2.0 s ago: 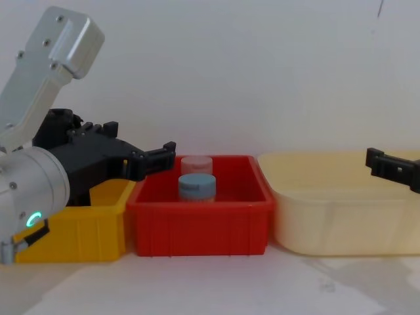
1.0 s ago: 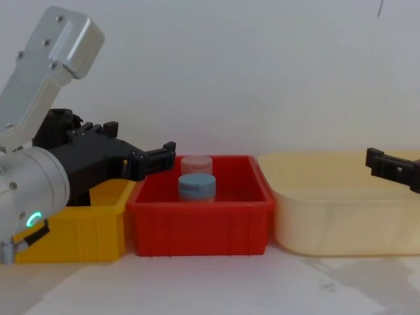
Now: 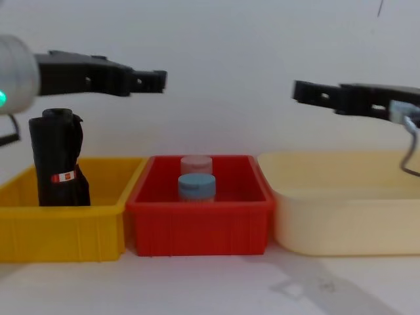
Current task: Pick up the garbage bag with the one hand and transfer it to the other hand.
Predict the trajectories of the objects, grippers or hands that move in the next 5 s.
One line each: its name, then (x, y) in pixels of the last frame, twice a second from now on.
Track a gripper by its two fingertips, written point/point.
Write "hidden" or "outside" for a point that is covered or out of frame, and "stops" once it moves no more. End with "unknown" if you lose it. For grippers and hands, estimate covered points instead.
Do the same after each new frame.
robot's left gripper: (107, 62)/(164, 79) (6, 77)/(65, 89) outside/(33, 103) (12, 96)/(61, 110) (21, 103)/(68, 115) (20, 112)/(68, 116) (33, 123)/(78, 122) (39, 128)/(84, 126) stops
robot's right gripper: (301, 92)/(358, 91) (216, 94)/(274, 96) (162, 117)/(221, 112) (150, 130)/(206, 120) (157, 139)/(210, 128) (171, 148)/(222, 138) (184, 161)/(234, 152) (175, 158)/(226, 155) (164, 146)/(216, 146) (166, 157)/(217, 150) (169, 168)/(219, 158)

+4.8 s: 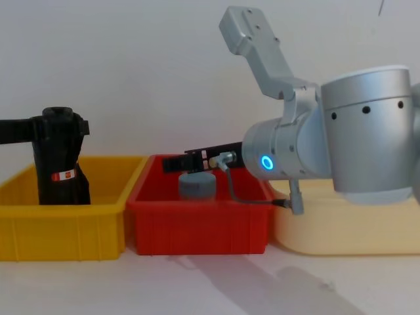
black garbage bag roll: (59, 180) (59, 180) (59, 180) (59, 179) (60, 179) (60, 179) (60, 163) (67, 129) (107, 85) (172, 53) (226, 59)
toothpick jar with blue lid: (197, 207) (197, 207) (197, 207) (197, 207) (197, 207) (197, 207) (198, 191) (216, 140) (274, 92) (350, 98) (377, 126)
robot's left gripper: (42, 130)/(86, 127) (42, 130)/(86, 127) (42, 130)/(86, 127) (48, 129)/(80, 127) (53, 129)/(74, 128) (54, 129)/(72, 128) (55, 116)/(72, 115) (60, 79)/(77, 79) (99, 34)/(115, 32) outside (222, 5)/outside
robot's right gripper: (169, 165)/(219, 156) (171, 175)/(220, 164) (171, 189)/(220, 177) (176, 193)/(214, 184) (179, 194)/(211, 186) (179, 194)/(211, 186) (180, 183)/(212, 176) (196, 123)/(228, 122) (258, 69)/(290, 69) (341, 75)/(375, 74) (367, 111)/(400, 109)

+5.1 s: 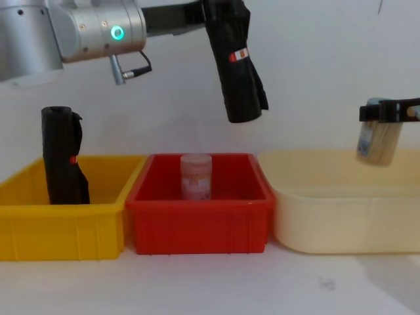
black garbage bag roll: (236, 62) (240, 80) (243, 99) (244, 103) (244, 103) (244, 104) stops
toothpick jar with blue lid: (380, 132) (355, 163) (329, 195) stops
robot's left gripper: (229, 11)/(242, 7) (238, 42)/(251, 38) (239, 53)/(252, 49) (239, 57)/(252, 53) stops
robot's right gripper: (366, 114)/(399, 113) (354, 120)/(401, 120) (345, 123)/(397, 122) (315, 118)/(365, 116) (270, 115)/(318, 108) (243, 121)/(291, 107) (231, 125)/(278, 109) (222, 123)/(268, 107) (219, 125)/(263, 109) (218, 125)/(257, 111) (224, 122)/(248, 114)

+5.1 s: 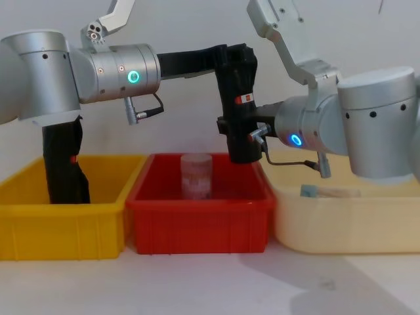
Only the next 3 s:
black garbage bag roll: (240, 105) (240, 105) (247, 97) (281, 83) (337, 77) (360, 139) (419, 188)
robot's left gripper: (239, 58)/(252, 54) (239, 58)/(254, 53) (232, 60)/(262, 51) stops
robot's right gripper: (224, 122)/(248, 114) (224, 122)/(248, 114) (226, 120)/(249, 112) (265, 88)/(290, 82) (320, 92)/(347, 87) (338, 99)/(379, 91) (340, 103)/(392, 92)

